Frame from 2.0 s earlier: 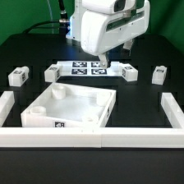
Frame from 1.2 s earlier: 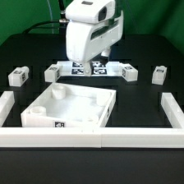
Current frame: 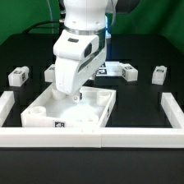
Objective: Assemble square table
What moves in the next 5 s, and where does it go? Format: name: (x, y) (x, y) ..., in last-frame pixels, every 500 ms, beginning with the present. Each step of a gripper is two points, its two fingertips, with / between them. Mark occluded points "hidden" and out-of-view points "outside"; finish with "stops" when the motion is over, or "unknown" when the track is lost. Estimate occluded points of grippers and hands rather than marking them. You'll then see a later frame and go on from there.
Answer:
white square tabletop: (72, 107) (70, 107) (68, 107) (68, 107) (72, 108) (93, 109) (132, 111) stops
gripper: (78, 99)/(88, 87) (83, 93)/(84, 92) (83, 93)/(84, 91) (83, 92)/(84, 91) (83, 93)/(84, 92) (95, 94)/(95, 93) (126, 96)/(126, 95) (130, 96)/(130, 94) (131, 102)/(129, 89) (131, 102)/(128, 89) (136, 78)/(137, 67)

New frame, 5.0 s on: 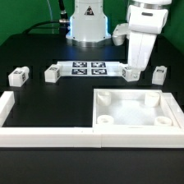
gripper: (136, 78)/(137, 67) (137, 77)/(138, 66) (132, 68)/(143, 59) (130, 67)/(144, 60) (130, 66)/(155, 66) (136, 63)/(161, 67) (145, 63)/(169, 69) (152, 70)/(177, 72) (150, 71)/(175, 72) (148, 68)/(174, 70) (146, 68)/(171, 69)

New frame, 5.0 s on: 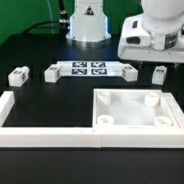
white table leg: (160, 75) (160, 75) (160, 75) (160, 75) (160, 75) (158, 76) (157, 61) (158, 59) (162, 56) (166, 58) (164, 56)
gripper: (146, 68)/(171, 69) (146, 71)/(170, 73) (146, 76)/(170, 78) (149, 77)/(172, 79) (154, 77)/(170, 78) (155, 77)/(165, 78) (153, 64)/(164, 64) (153, 60)/(165, 61) (156, 55)/(168, 55) (160, 58)/(173, 58) (156, 51)/(170, 50)

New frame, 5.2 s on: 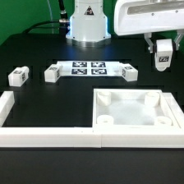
white table leg: (163, 55) (160, 55) (157, 55) (156, 59) (157, 64) (157, 70) (163, 79) (166, 84) (168, 94) (167, 99) (168, 102)
gripper: (157, 52)/(170, 50) (144, 48)/(158, 46) (146, 49)/(161, 47) (150, 47)/(165, 45) (148, 58)/(163, 56) (149, 60)/(164, 58) (156, 71)/(171, 70) (158, 75)/(173, 73) (160, 87)/(175, 85) (160, 91)/(175, 89) (160, 93)/(175, 91)

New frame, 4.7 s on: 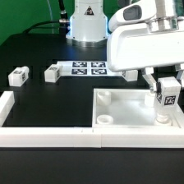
white table leg: (168, 100) (168, 103) (168, 105) (167, 104) (167, 104) (168, 104) stops
gripper: (160, 92)/(175, 90) (161, 97)/(176, 95) (162, 97)/(177, 95) (162, 96)/(176, 95) (160, 96)/(175, 94) (162, 96)/(177, 95) (162, 97)/(177, 95) (153, 98)/outside (155, 87)/outside (156, 92)/outside (155, 94)/outside

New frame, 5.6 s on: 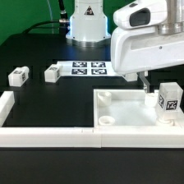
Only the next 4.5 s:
white table leg: (169, 104) (169, 104) (169, 104) (169, 104) (169, 104) (168, 104) (166, 104) (166, 104) (164, 104) (164, 104)
gripper: (153, 91)/outside (145, 90)/(180, 86) (143, 88)/(177, 83) (147, 92)/(182, 87) (152, 94)/outside (160, 93)/(175, 91) (160, 91)/(176, 93) (164, 90)/(176, 96) (164, 89)/(179, 98) (156, 88)/outside

